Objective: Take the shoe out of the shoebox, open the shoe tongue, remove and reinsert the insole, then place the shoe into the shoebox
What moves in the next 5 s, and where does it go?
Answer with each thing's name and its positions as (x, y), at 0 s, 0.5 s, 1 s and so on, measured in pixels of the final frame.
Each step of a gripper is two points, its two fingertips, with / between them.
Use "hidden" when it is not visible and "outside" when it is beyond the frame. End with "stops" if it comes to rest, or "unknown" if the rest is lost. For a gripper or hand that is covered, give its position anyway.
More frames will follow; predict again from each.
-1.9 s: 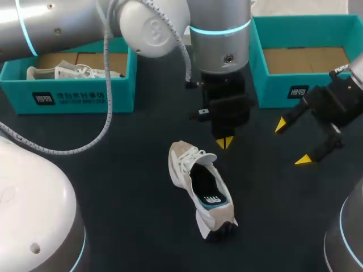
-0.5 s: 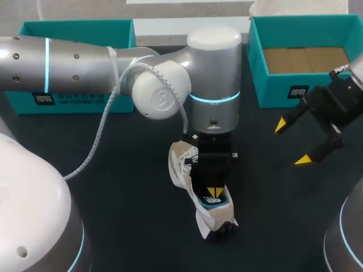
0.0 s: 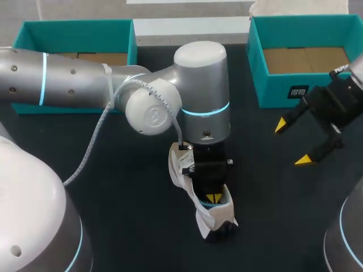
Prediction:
robot's left gripper: (215, 202)/(214, 202) (207, 202)/(207, 202) (215, 210)/(215, 210) (218, 211)/(217, 211) (201, 207)/(200, 207) (206, 216)/(205, 216) (209, 217)/(208, 217) (202, 210)/(202, 210) (203, 216)/(203, 216) (209, 216)/(208, 216) (212, 209)/(212, 209)

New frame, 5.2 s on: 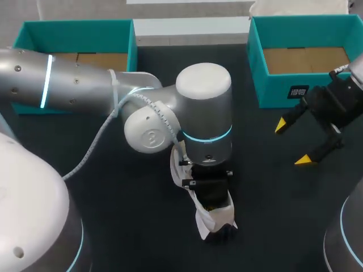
robot's left gripper: (214, 207)/(213, 207) (210, 206)/(210, 206) (200, 212)/(200, 212) (205, 218)/(205, 218) (210, 214)/(209, 214) (211, 208)/(210, 208) (209, 202)/(209, 202) (209, 210)/(208, 210) (207, 211)/(206, 211) (210, 218)/(210, 218) (212, 218)/(212, 218)

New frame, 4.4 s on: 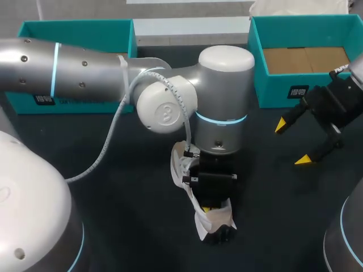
robot's left gripper: (210, 216)/(210, 215) (213, 218)/(212, 218) (215, 221)/(214, 221) (213, 230)/(213, 230) (214, 229)/(214, 229) (214, 222)/(213, 222) (214, 215)/(213, 215) (213, 200)/(212, 200) (213, 203)/(212, 203) (210, 206)/(209, 206) (208, 196)/(207, 196)

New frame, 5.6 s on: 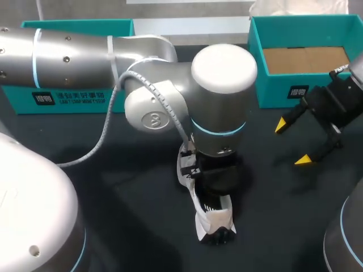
robot's left gripper: (210, 189)/(209, 189) (211, 185)/(211, 185) (211, 182)/(210, 182) (215, 180)/(215, 180) (208, 185)/(208, 185) (215, 185)/(192, 189) (222, 186)/(190, 191) (228, 180)/(196, 184) (222, 175)/(188, 178) (216, 163)/(190, 163) (212, 166)/(198, 166)

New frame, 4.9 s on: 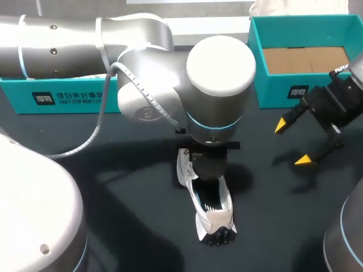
white and beige sneaker: (205, 192) (205, 192) (205, 192) (205, 192) (205, 192) (205, 192) (205, 192) (205, 192) (205, 192) (208, 185) (198, 159)
robot's left gripper: (212, 163)/(198, 164) (211, 174)/(197, 176) (209, 169)/(187, 184) (210, 172)/(189, 195) (208, 189)/(202, 216) (217, 203)/(215, 231) (217, 211)/(219, 236) (218, 217)/(221, 244) (221, 232)/(222, 240) (223, 227)/(222, 235) (204, 206)/(202, 213)

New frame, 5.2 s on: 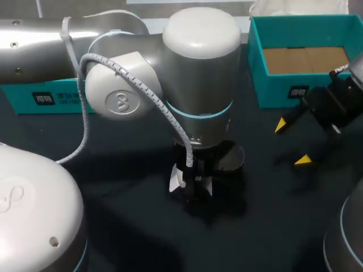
white and beige sneaker: (194, 148) (191, 134) (176, 105) (158, 66) (140, 51) (136, 47) (116, 29) (102, 19) (88, 9) stops
robot's left gripper: (195, 192)/(194, 200) (197, 177)/(195, 185) (179, 147)/(177, 154) (146, 101)/(142, 106) (126, 81)/(122, 85) (124, 79)/(120, 83) (88, 52)/(83, 55) (63, 27)/(58, 29) (60, 20)/(55, 22) (46, 20)/(39, 21) (43, 20)/(36, 19)

